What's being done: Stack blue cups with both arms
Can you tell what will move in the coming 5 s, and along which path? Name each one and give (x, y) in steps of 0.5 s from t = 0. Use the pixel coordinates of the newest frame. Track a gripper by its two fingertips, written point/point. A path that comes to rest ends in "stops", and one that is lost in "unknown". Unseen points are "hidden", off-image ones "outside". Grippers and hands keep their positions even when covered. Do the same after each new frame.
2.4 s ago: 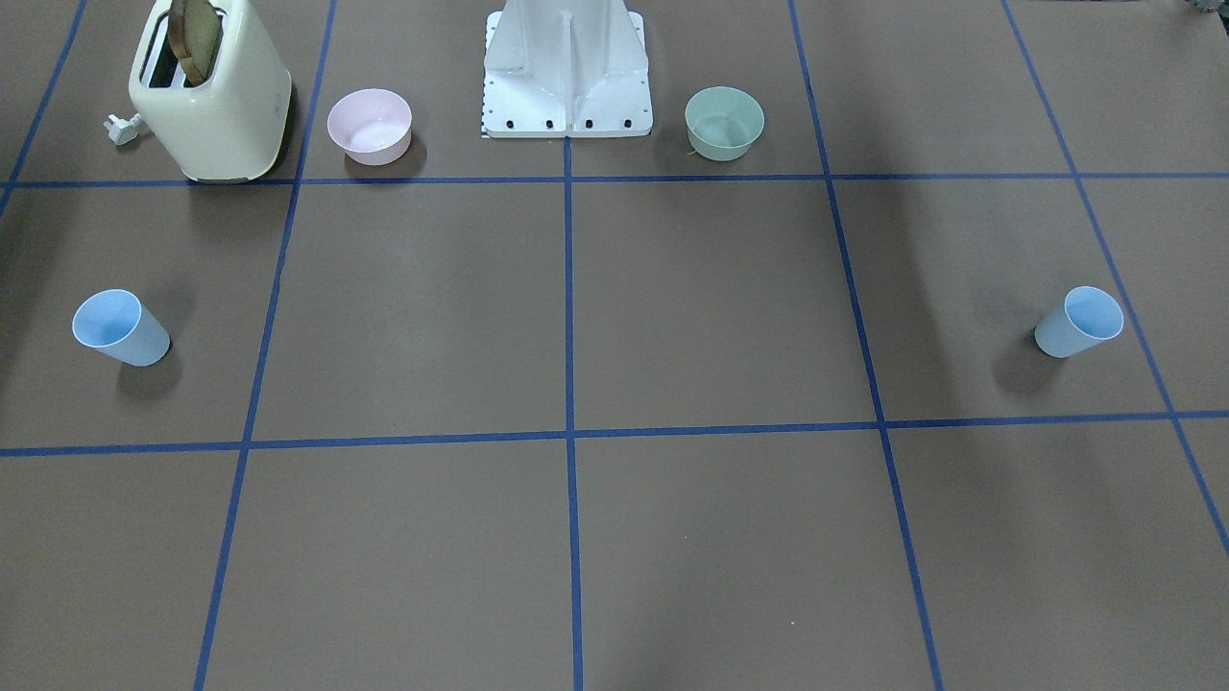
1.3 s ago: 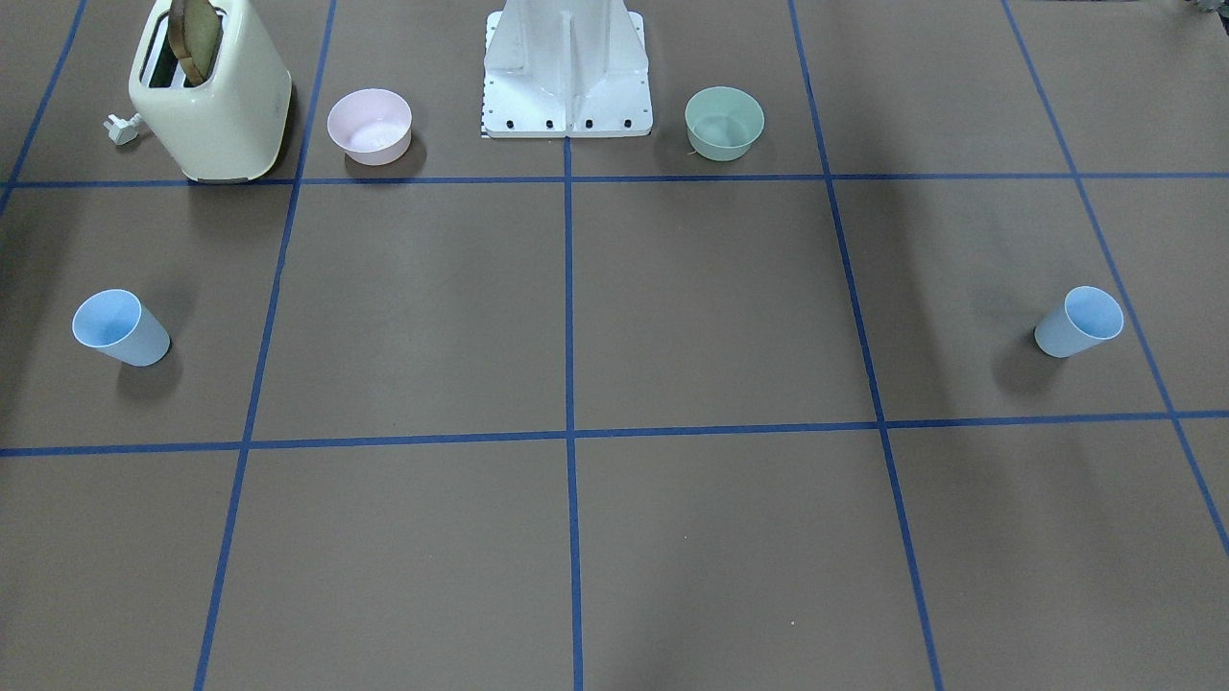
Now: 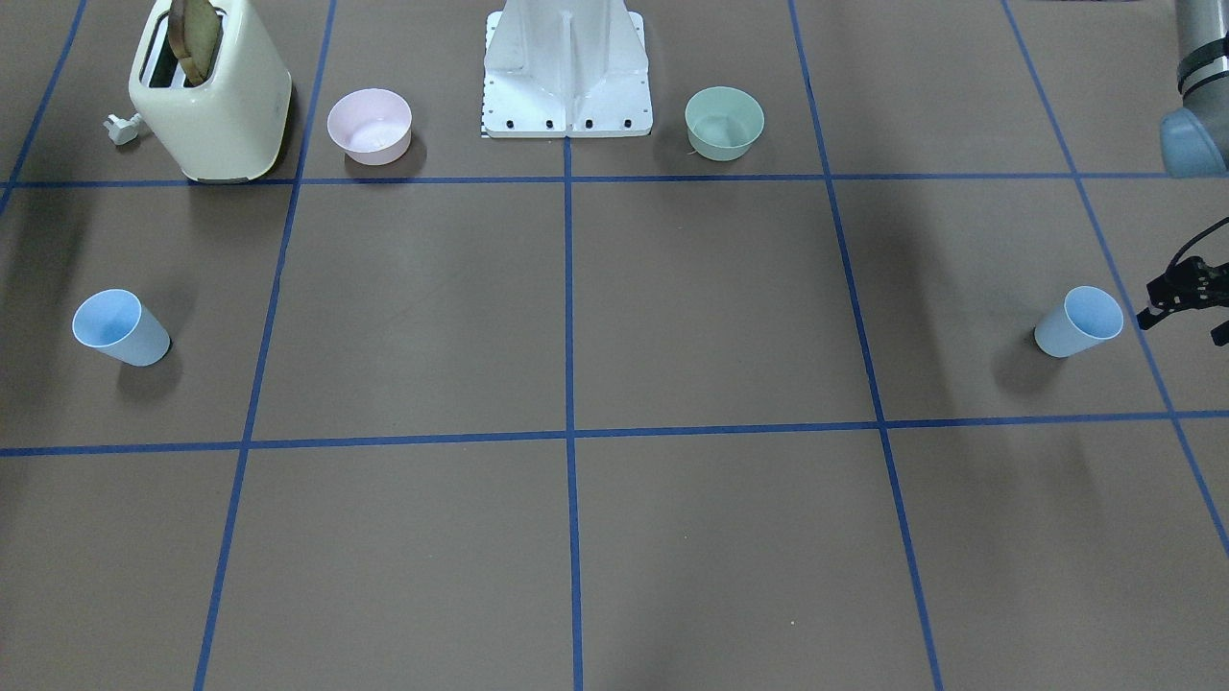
light blue cup: (1079, 322) (1079, 322) (1079, 322) (1079, 322) (1068, 322) (1034, 319) (993, 315) (847, 286) (744, 265) (721, 259) (697, 254)
robot's left gripper: (1214, 339)/(1145, 324) (1194, 348)/(1125, 332) (1167, 343)/(1102, 326) (1144, 340)/(1082, 324) (1108, 339)/(1091, 334) (1080, 343)/(1078, 342) (1016, 327)/(1014, 326) (846, 291)/(844, 290) (754, 270)/(752, 270) (720, 261)/(717, 261) (714, 259)/(711, 259)
robot's right gripper: outside outside outside outside outside outside outside (11, 367)/outside (76, 360)/(4, 374) (100, 341)/(31, 356) (107, 326)/(41, 341)

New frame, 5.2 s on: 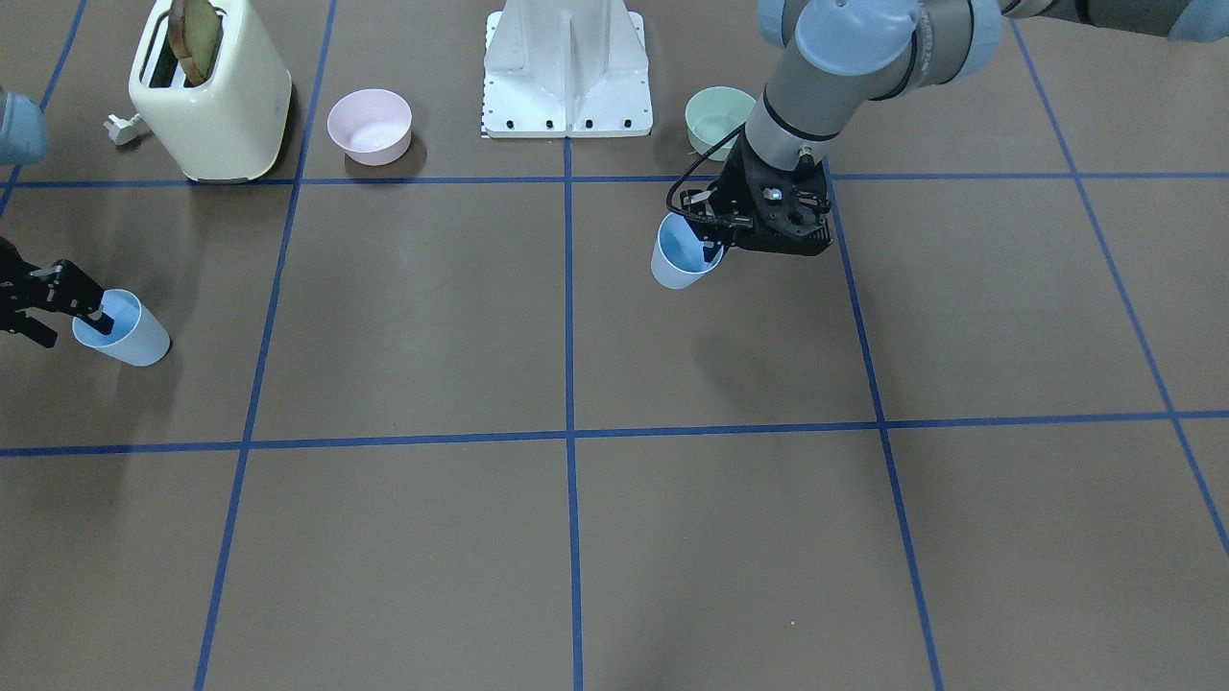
light blue cup: (686, 251) (674, 253) (647, 256) (613, 273) (579, 291) (569, 295) stops
light blue cup: (121, 328) (123, 326) (129, 321) (140, 335) (151, 350) (159, 353) (167, 353) (238, 341) (377, 315) (472, 286) (548, 259)
robot's left gripper: (712, 259)/(710, 259) (711, 259)/(709, 258) (675, 261)/(672, 261) (624, 279)/(622, 279) (605, 299)/(602, 299) (600, 302)/(598, 302) (594, 302)/(589, 302) (637, 293)/(587, 285) (797, 308)/(724, 287) (952, 327)/(877, 299) (1035, 330)/(960, 300)
robot's right gripper: (112, 326)/(52, 340) (96, 331)/(85, 333) (97, 327)/(95, 328) (102, 353)/(99, 354) (119, 360)/(116, 360) (124, 361)/(122, 362) (130, 361)/(127, 362) (164, 350)/(161, 351) (345, 316)/(342, 316) (473, 276)/(470, 276) (520, 255)/(518, 255)

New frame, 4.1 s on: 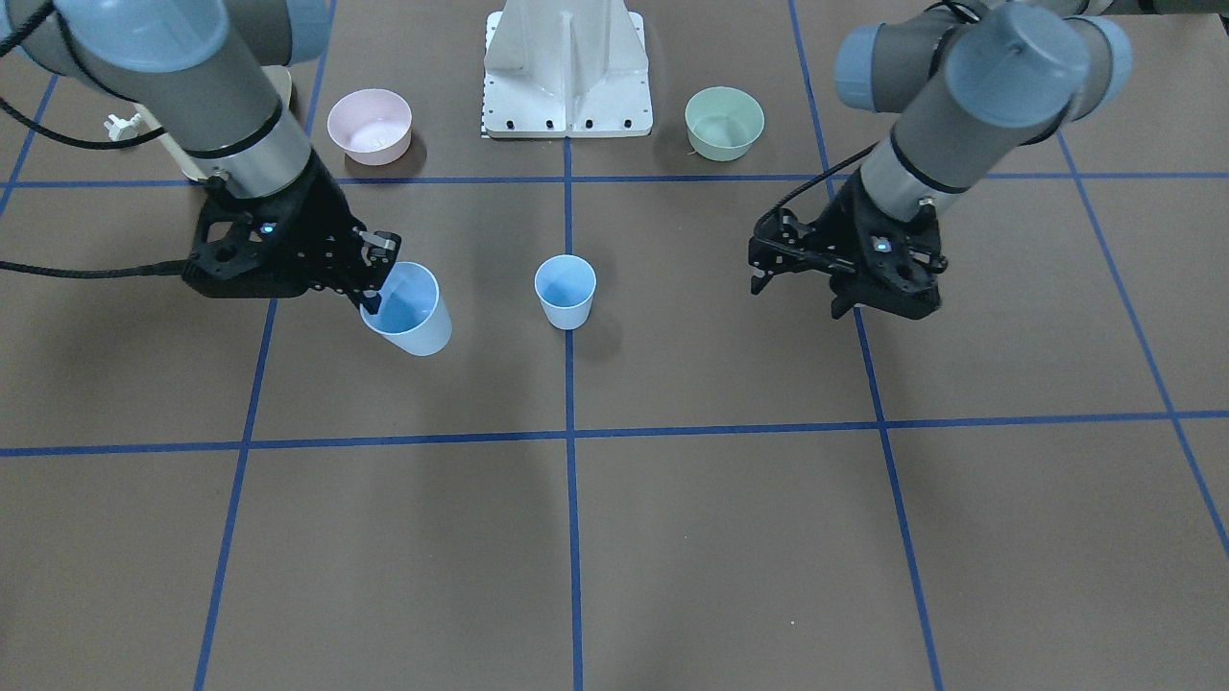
light blue cup: (407, 309) (490, 280) (549, 259) (556, 260) (563, 261) (563, 270) (563, 281) stops
robot's left gripper: (832, 313)/(759, 290) (980, 329)/(905, 300) (1042, 330)/(967, 300) (1051, 328)/(976, 299) (1051, 328)/(977, 299) (1052, 328)/(977, 299) (1056, 327)/(982, 298) (1123, 323)/(1047, 292) (1202, 307)/(1126, 275) outside/(1202, 261) outside
robot's right gripper: (379, 309)/(377, 309) (489, 268)/(487, 268) (524, 255)/(522, 254) (531, 254)/(529, 254) (534, 253)/(532, 253) (534, 256)/(530, 256) (542, 269)/(494, 268) (383, 333)/(295, 341) (86, 362)/outside outside outside

